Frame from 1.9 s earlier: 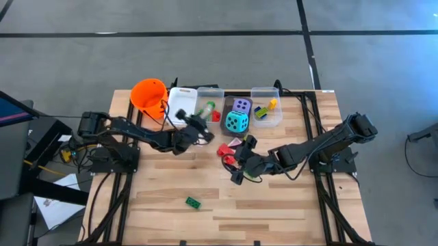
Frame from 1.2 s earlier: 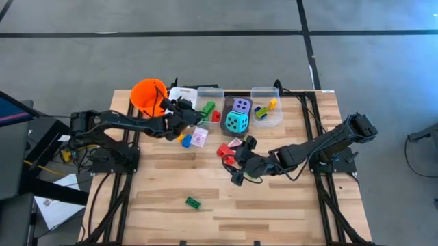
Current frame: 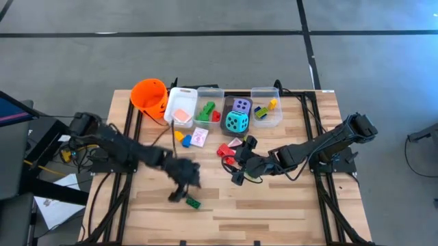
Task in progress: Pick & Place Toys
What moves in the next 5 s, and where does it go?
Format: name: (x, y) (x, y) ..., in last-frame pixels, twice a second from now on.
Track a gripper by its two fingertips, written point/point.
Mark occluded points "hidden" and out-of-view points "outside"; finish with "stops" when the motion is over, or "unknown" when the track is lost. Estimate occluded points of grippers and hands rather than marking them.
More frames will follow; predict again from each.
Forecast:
dark green brick: (193, 203) (193, 203) (193, 203) (193, 203) (198, 204) (205, 201) (208, 196) (210, 194) (212, 193) stops
robot's left gripper: (200, 188)/(194, 200) (194, 195)/(188, 208) (193, 194)/(187, 207) (191, 194)/(186, 206) (193, 199)/(191, 205) (204, 191)/(202, 198) (205, 189)/(203, 195) (210, 196)/(208, 201) (210, 192)/(207, 198) stops
robot's right gripper: (223, 163)/(229, 149) (223, 163)/(229, 149) (223, 165)/(230, 150) (224, 165)/(230, 150) (224, 165)/(230, 151) (227, 178)/(229, 162) (220, 201)/(217, 188) (217, 202)/(214, 189) (217, 199)/(214, 187) (215, 198)/(214, 186) (215, 195)/(214, 189)

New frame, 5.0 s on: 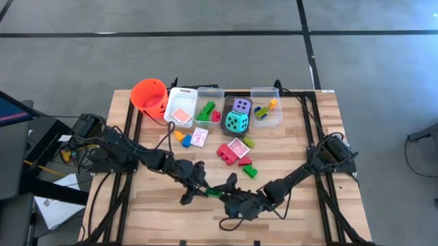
dark green brick: (214, 193) (213, 193) (215, 187) (232, 151) (259, 115) (265, 116) (272, 116) stops
robot's left gripper: (210, 189)/(208, 195) (210, 188)/(208, 196) (195, 173)/(194, 185) (203, 150)/(206, 162) (205, 144)/(209, 156) (205, 142)/(209, 154) (205, 143)/(209, 155) (207, 151)/(210, 163) (215, 154)/(216, 166) stops
robot's right gripper: (215, 195)/(214, 189) (214, 194)/(213, 190) (214, 191)/(215, 187) (228, 150)/(232, 147) (262, 115)/(266, 112) (268, 103)/(275, 100) (256, 119)/(264, 112) (255, 166)/(262, 159) (247, 174)/(253, 167) stops

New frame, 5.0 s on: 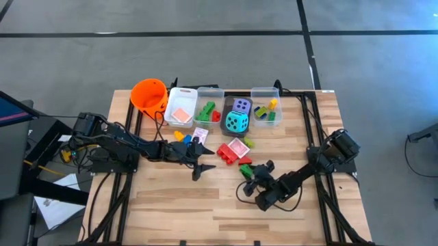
bright green block: (247, 171) (237, 177) (228, 184) (224, 185) (220, 186) (220, 186) (221, 187) (222, 187) (221, 185) (226, 168) (232, 148)
robot's left gripper: (215, 154)/(216, 166) (215, 154)/(216, 166) (214, 154)/(215, 166) (211, 164)/(210, 177) (213, 172)/(211, 186) (220, 180)/(219, 193) (221, 181)/(220, 194) (218, 180)/(217, 193) (217, 179)/(217, 191) (220, 177)/(220, 190) (227, 167)/(228, 180)
robot's right gripper: (245, 174)/(251, 167) (241, 176)/(243, 174) (238, 173)/(238, 173) (239, 167)/(241, 165) (237, 171)/(242, 165) (236, 174)/(244, 165) (236, 175)/(243, 166) (235, 175)/(242, 167) (234, 176)/(241, 167) (234, 176)/(241, 167) (239, 172)/(246, 164)

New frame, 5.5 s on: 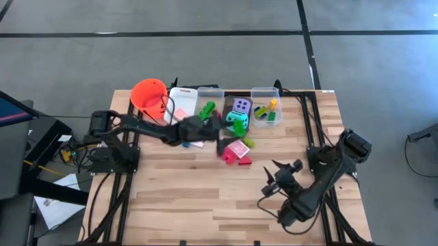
bright green block: (239, 128) (251, 143) (262, 157) (272, 171) (271, 182) hidden hidden hidden hidden hidden hidden
robot's left gripper: (237, 125)/(240, 137) (260, 106)/(263, 118) (263, 102)/(268, 116) (249, 125)/(248, 141) (223, 159)/(216, 177) (205, 146)/(205, 163) (200, 139)/(201, 156) stops
robot's right gripper: (264, 166)/(271, 160) (258, 173)/(266, 167) (256, 174)/(264, 168) (251, 181)/(258, 173) (263, 200)/(268, 191) (260, 182)/(268, 176) (264, 181)/(274, 179) (264, 187)/(274, 185) (265, 186)/(270, 185) (271, 161)/(277, 160) (273, 113)/(279, 111)

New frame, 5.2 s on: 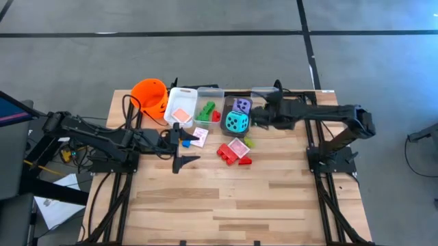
robot's left gripper: (200, 139)/(201, 156) (197, 142)/(199, 158) (195, 145)/(198, 160) (195, 145)/(198, 160) (196, 145)/(198, 159) (210, 148)/(212, 164) (216, 147)/(218, 163) (226, 144)/(224, 158) (228, 144)/(225, 158) (221, 153)/(219, 167) (221, 156)/(221, 168)
robot's right gripper: (274, 103)/(280, 102) (225, 102)/(229, 99) (207, 102)/(212, 97) (208, 131)/(214, 119) (239, 167)/(247, 156) (242, 175)/(250, 165) (233, 176)/(241, 166) (230, 177)/(237, 167) stops

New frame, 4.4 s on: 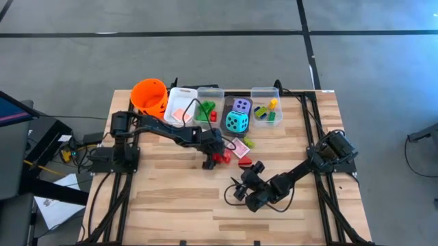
large red block: (220, 157) (220, 159) (221, 155) (218, 153) (209, 171) (210, 185) (212, 188) (212, 191) (224, 178) (223, 169) (219, 163)
robot's left gripper: (221, 151)/(219, 165) (221, 155)/(220, 168) (221, 155)/(221, 166) (220, 133)/(222, 145) (211, 167)/(209, 179) (213, 183)/(210, 195) (216, 189)/(212, 200) (216, 189)/(213, 200) (208, 165)/(205, 178) (200, 132)/(203, 147) (199, 128)/(202, 144)
robot's right gripper: (232, 177)/(239, 167) (231, 178)/(239, 168) (229, 182)/(237, 171) (223, 191)/(229, 178) (225, 201)/(229, 188) (219, 192)/(223, 179) (214, 197)/(215, 183) (214, 193)/(214, 187) (224, 181)/(226, 176) (252, 142)/(257, 137) (230, 144)/(234, 138)

